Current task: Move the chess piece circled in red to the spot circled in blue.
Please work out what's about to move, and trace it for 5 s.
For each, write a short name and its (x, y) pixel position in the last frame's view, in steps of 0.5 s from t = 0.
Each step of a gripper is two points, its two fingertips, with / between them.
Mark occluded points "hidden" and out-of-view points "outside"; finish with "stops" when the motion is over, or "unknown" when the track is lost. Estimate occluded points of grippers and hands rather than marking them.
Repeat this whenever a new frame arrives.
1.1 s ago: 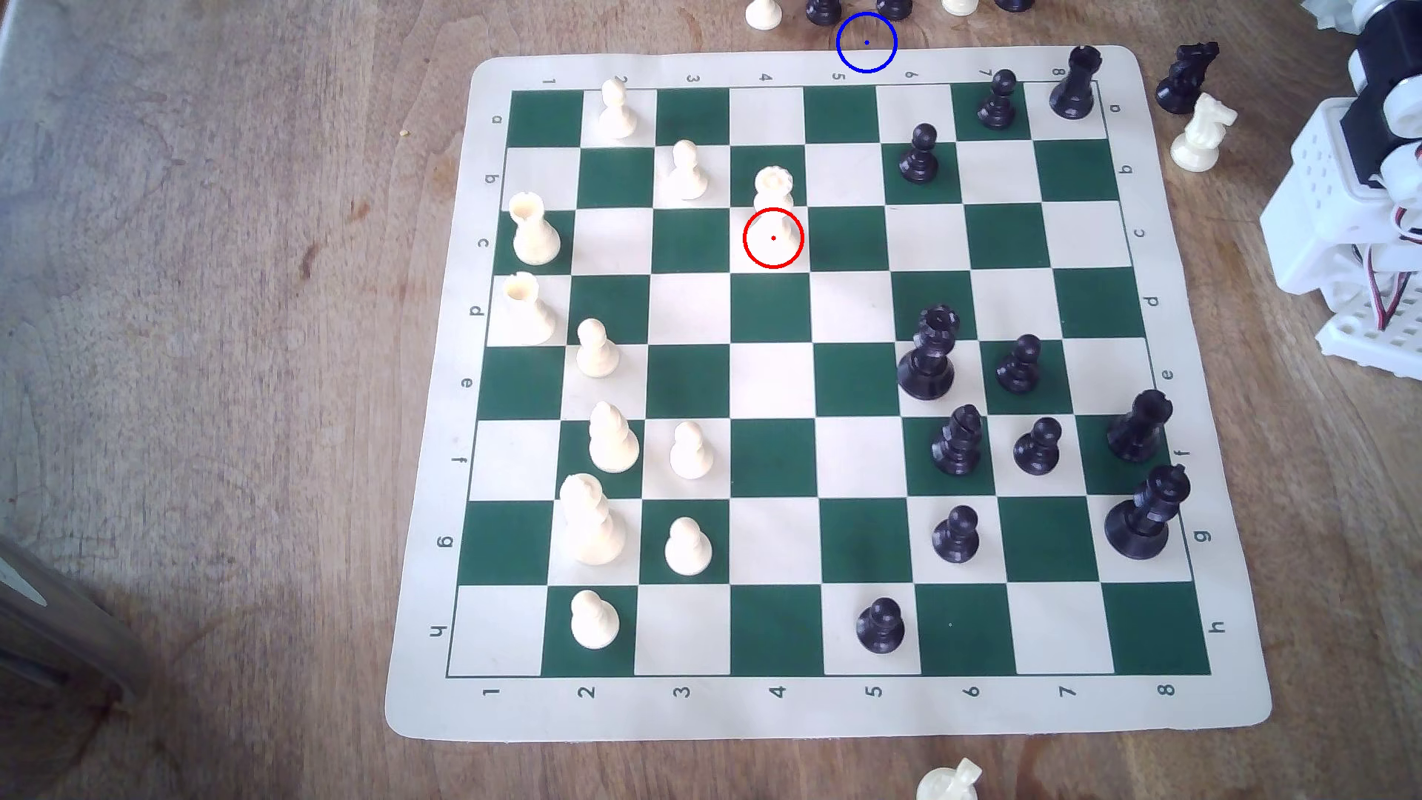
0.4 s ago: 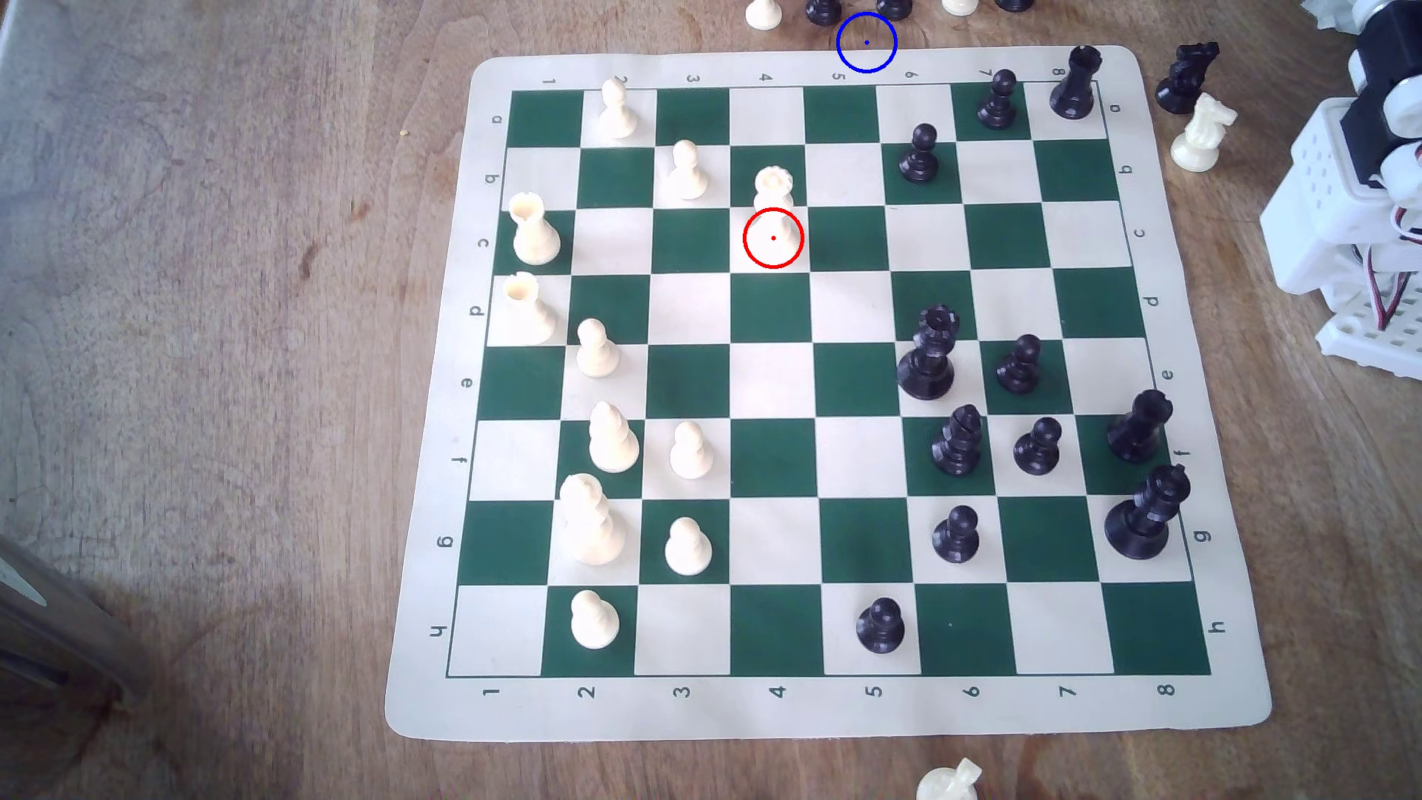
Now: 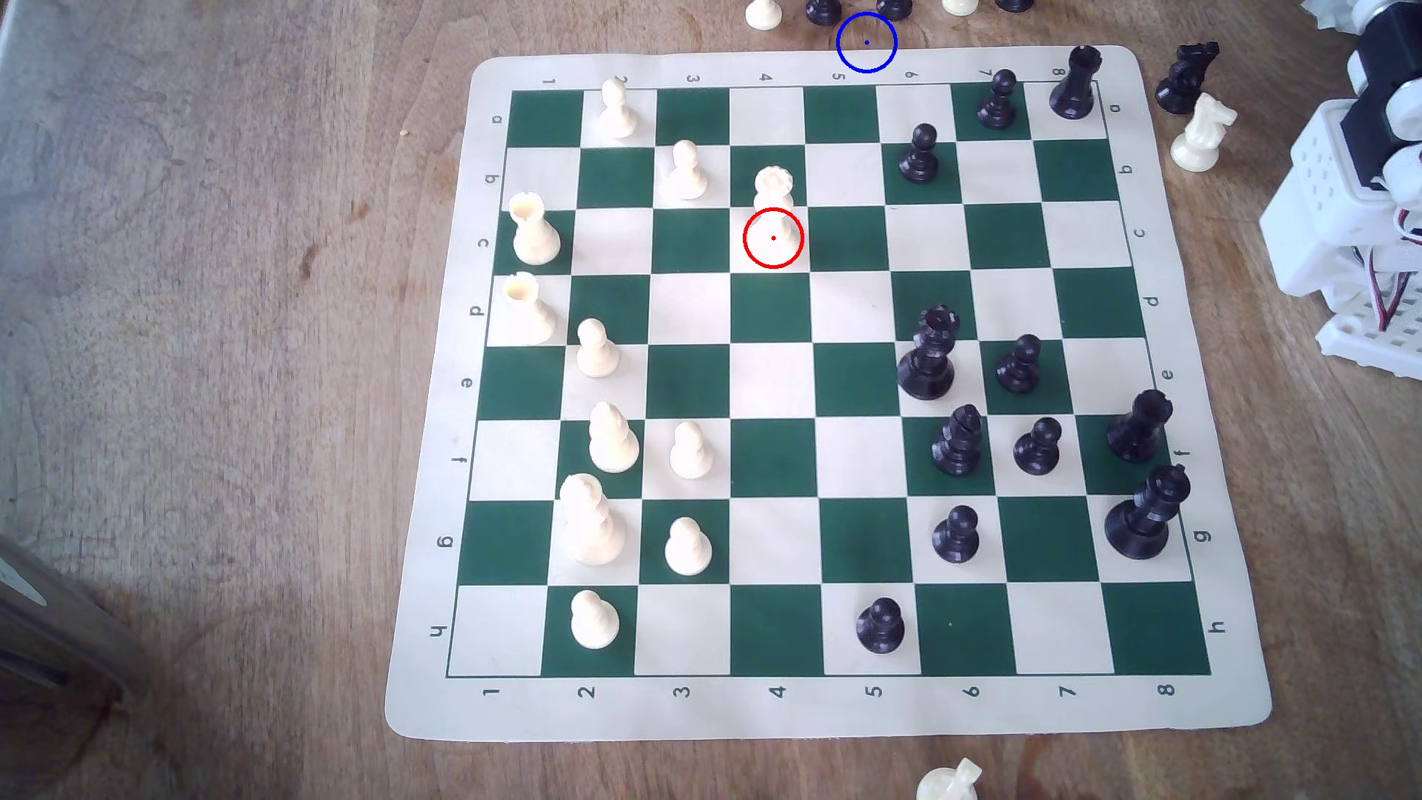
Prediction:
gripper: outside outside (943, 91)/(941, 61) (848, 140)/(851, 102) (759, 163)/(769, 122) (764, 178)/(772, 144) (767, 203)/(776, 166) (763, 209)/(774, 173) (751, 218)/(755, 202) (796, 71)/(800, 54) outside

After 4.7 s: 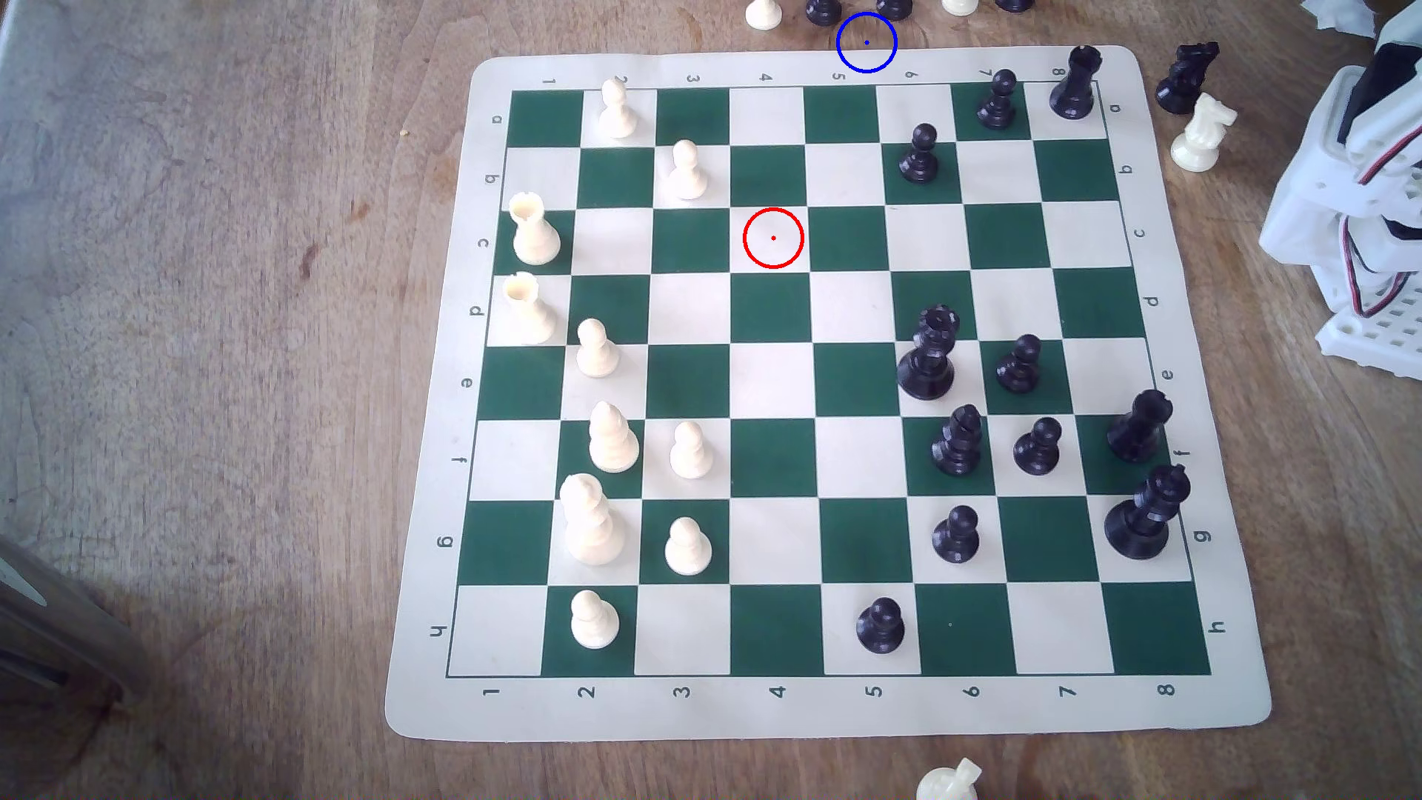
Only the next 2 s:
gripper: outside outside outside (854, 5)/outside (865, 23)/outside

